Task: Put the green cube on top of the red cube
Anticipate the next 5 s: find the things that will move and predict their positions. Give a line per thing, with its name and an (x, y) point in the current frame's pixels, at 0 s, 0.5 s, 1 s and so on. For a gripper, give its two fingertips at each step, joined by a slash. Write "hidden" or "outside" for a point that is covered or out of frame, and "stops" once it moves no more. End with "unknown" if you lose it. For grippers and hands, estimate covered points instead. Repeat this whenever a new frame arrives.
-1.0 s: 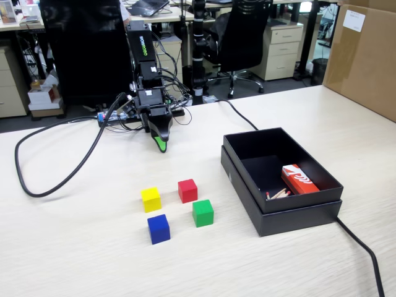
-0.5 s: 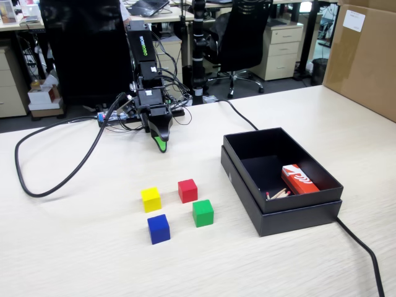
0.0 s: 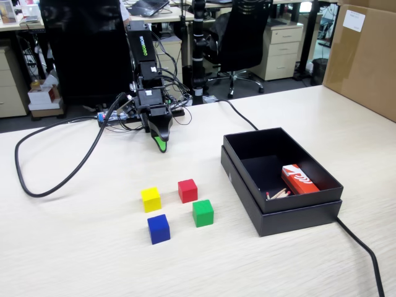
black robot gripper: (163, 152)/(166, 140) (163, 152)/(166, 140) (163, 152)/(166, 140) (163, 152)/(166, 140) (165, 145)/(168, 142) (176, 140)/(183, 132) (188, 165)/(198, 163) (200, 196)/(212, 204) (200, 206)/(209, 215) (200, 211)/(209, 220) (200, 208)/(206, 216)

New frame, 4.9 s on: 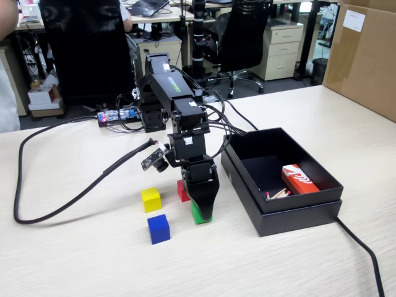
green cube: (202, 211) (199, 191) (190, 171) (186, 166) (184, 167) (185, 172) (186, 176) stops
black robot gripper: (200, 210)/(207, 219) (197, 192)/(203, 200) (189, 174)/(193, 181) (185, 169)/(189, 176) (183, 170)/(186, 177) (184, 175)/(187, 182) (185, 178)/(190, 185) (180, 170)/(186, 175) (170, 153)/(173, 155) (165, 146)/(167, 143) (166, 152)/(169, 141)

